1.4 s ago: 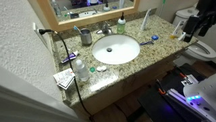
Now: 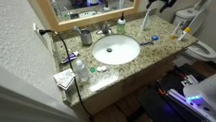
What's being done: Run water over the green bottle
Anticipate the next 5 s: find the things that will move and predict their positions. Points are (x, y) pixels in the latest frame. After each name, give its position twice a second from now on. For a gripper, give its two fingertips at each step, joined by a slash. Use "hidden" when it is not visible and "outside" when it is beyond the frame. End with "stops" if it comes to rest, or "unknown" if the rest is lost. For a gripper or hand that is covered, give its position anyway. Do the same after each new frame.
gripper: (160, 11)/(148, 7) (153, 11)/(141, 7) (142, 6)/(132, 4) (141, 9)/(131, 8) (132, 13)/(123, 11) (131, 10)/(121, 8) (128, 13)/(118, 10) (125, 15)/(119, 13) (124, 16)/(120, 14) (128, 15)/(119, 13) (128, 16)/(119, 14)

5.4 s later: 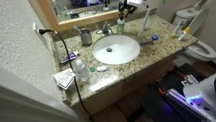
green soap bottle: (120, 25) (120, 24) (122, 22) (125, 28) (116, 41) (107, 49) stops
gripper: (126, 17)/(120, 15) (124, 16)/(121, 16) (126, 14)/(124, 14) (129, 17)/(127, 17) (128, 28)/(126, 27) (122, 31)/(120, 31) (124, 18)/(118, 14) (132, 5)/outside (127, 13)/(118, 8) (122, 16)/(114, 13) (115, 27)/(107, 26)

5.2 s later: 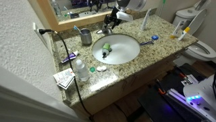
gripper: (112, 28)/(105, 28) (108, 26)/(106, 26) (108, 23)/(106, 22) (108, 8)/(106, 5) (116, 5)/outside (125, 7)/outside (124, 21)/(113, 17) (125, 28)/(113, 26) (124, 45)/(112, 46) (122, 48)/(111, 48) (114, 53)/(104, 52)

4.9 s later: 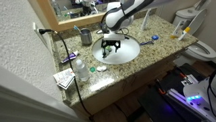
green soap bottle: (106, 50) (106, 50) (106, 50) (106, 50) (106, 50) (107, 49) (109, 49) (111, 49) stops
gripper: (116, 52)/(106, 52) (114, 53)/(104, 53) (110, 57)/(101, 56) (109, 57)/(101, 57) (106, 58)/(102, 57) (107, 57)/(106, 57) (110, 55)/(108, 55) (111, 54)/(107, 54) (108, 49)/(98, 48) (110, 34)/(98, 29) (111, 32)/(99, 27)

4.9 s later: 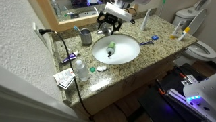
gripper: (111, 34)/(99, 29) (107, 26)/(95, 19) (106, 25)/(95, 17) (110, 20)/(98, 13) (125, 8)/(113, 4) (128, 14)/(117, 13) (123, 12)/(112, 12) (118, 14)/(109, 16) (116, 13)/(107, 15) (113, 18)/(105, 20) (112, 20)/(105, 22)

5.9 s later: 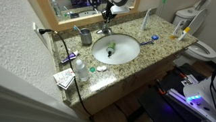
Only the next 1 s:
gripper: (108, 22)/(105, 23) (109, 26)/(107, 26) (110, 27)/(107, 28)

